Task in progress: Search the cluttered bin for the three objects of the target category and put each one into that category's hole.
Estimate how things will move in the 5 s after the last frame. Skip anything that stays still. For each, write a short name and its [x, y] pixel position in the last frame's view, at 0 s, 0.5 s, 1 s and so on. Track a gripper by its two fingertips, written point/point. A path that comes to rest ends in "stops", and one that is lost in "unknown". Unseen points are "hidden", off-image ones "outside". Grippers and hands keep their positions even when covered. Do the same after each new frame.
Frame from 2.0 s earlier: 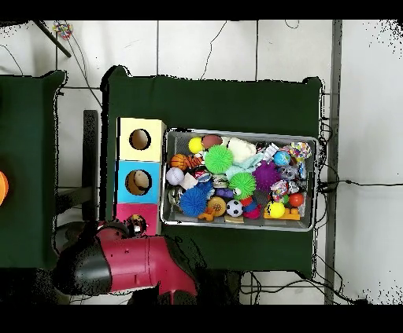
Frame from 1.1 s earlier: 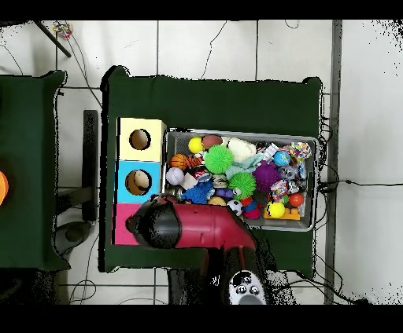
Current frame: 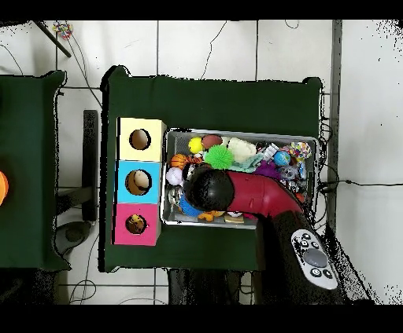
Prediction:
robot gripper: [196, 178]/[211, 179] [205, 166]/[220, 168] [216, 158]/[231, 159] [225, 155]/[240, 156] [245, 155]/[260, 156] [264, 156]/[279, 157] [267, 155]/[282, 157] [267, 154]/[282, 155] [264, 155]/[279, 156] [259, 157]/[274, 158] [254, 162]/[270, 163]

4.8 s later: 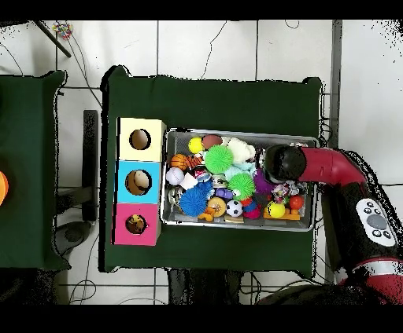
purple spiky ball: [265, 182] [264, 186] [264, 187] [263, 190] hidden hidden hidden hidden hidden hidden hidden
robot gripper: [256, 160]/[271, 161] [252, 165]/[267, 166] [250, 165]/[265, 166] [245, 168]/[260, 170] [242, 172]/[257, 173] [241, 175]/[256, 177] [240, 175]/[255, 177] [239, 176]/[254, 177] [238, 177]/[253, 178] [239, 180]/[254, 181] [236, 181]/[251, 182]

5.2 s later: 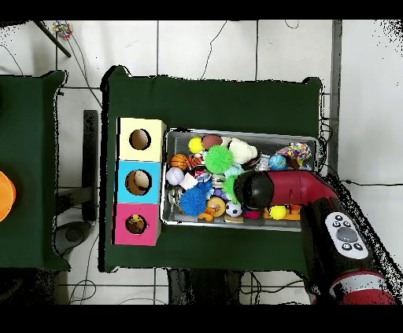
robot gripper: [233, 180]/[248, 182] [227, 182]/[242, 183] [211, 186]/[226, 187] [204, 195]/[219, 196] [200, 203]/[215, 204] [200, 206]/[215, 207] stops

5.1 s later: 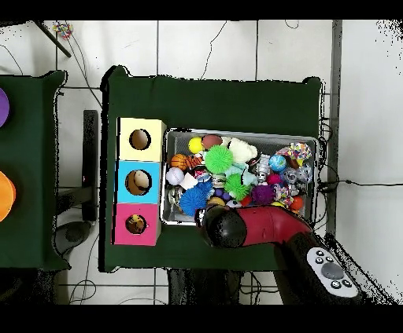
blue spiky ball: [193, 202] [193, 202] [193, 202] [194, 200] [195, 199] [196, 196] [203, 193] [218, 187] [235, 177] [246, 165] [248, 160]
green spiky ball: [237, 187] [237, 187] [237, 187] [237, 187] [238, 187] [239, 187] [240, 186] [243, 184] [247, 183] hidden [241, 183]
robot gripper: [201, 207]/[217, 209] [194, 206]/[209, 208] [188, 205]/[203, 206] [186, 203]/[201, 204] [186, 202]/[201, 203] [190, 201]/[205, 202] [201, 197]/[216, 199] [213, 191]/[229, 193] [226, 183]/[241, 184] [235, 173]/[251, 174] [237, 168]/[252, 169]

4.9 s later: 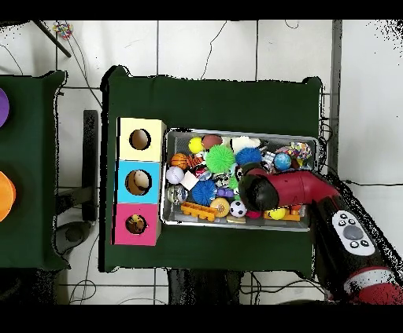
robot gripper: [238, 168]/[253, 169] [235, 170]/[250, 171] [235, 170]/[250, 172] [235, 171]/[250, 172] [235, 172]/[250, 174] [234, 177]/[249, 178] [230, 186]/[245, 188] [221, 196]/[236, 197] [198, 199]/[213, 200] [185, 200]/[200, 201] [178, 199]/[193, 200]

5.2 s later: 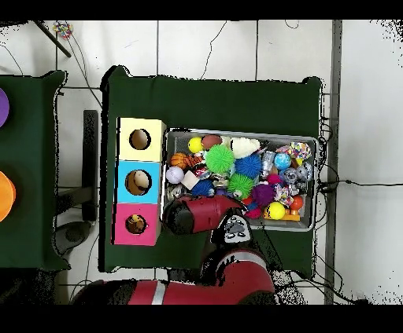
small orange basketball: [179, 161] [179, 160] [179, 158] [180, 153] [180, 148] stops
small white baseball: [175, 175] [175, 175] [175, 172] [176, 166] [178, 165] [177, 164] [177, 164] [176, 163] hidden hidden hidden
robot gripper: [174, 199]/[190, 200] [173, 197]/[188, 198] [172, 191]/[188, 193] [175, 183]/[190, 184] [176, 176]/[191, 177] [177, 170]/[192, 171] [178, 165]/[193, 166] [178, 161]/[193, 162] [175, 158]/[191, 160] stops

